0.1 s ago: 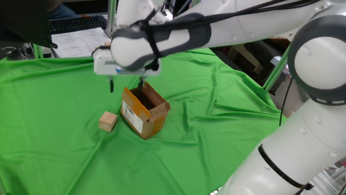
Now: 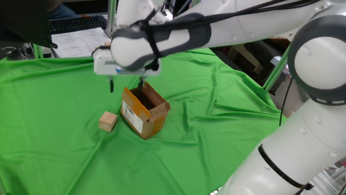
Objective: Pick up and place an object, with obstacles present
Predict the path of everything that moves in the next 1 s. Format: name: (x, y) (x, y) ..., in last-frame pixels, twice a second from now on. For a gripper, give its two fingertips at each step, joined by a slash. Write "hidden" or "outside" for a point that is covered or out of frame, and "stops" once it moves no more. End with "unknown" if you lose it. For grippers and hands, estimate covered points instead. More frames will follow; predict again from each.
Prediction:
gripper: (137, 92)/(113, 92) (141, 82)/(118, 84) (146, 75)/(125, 78)

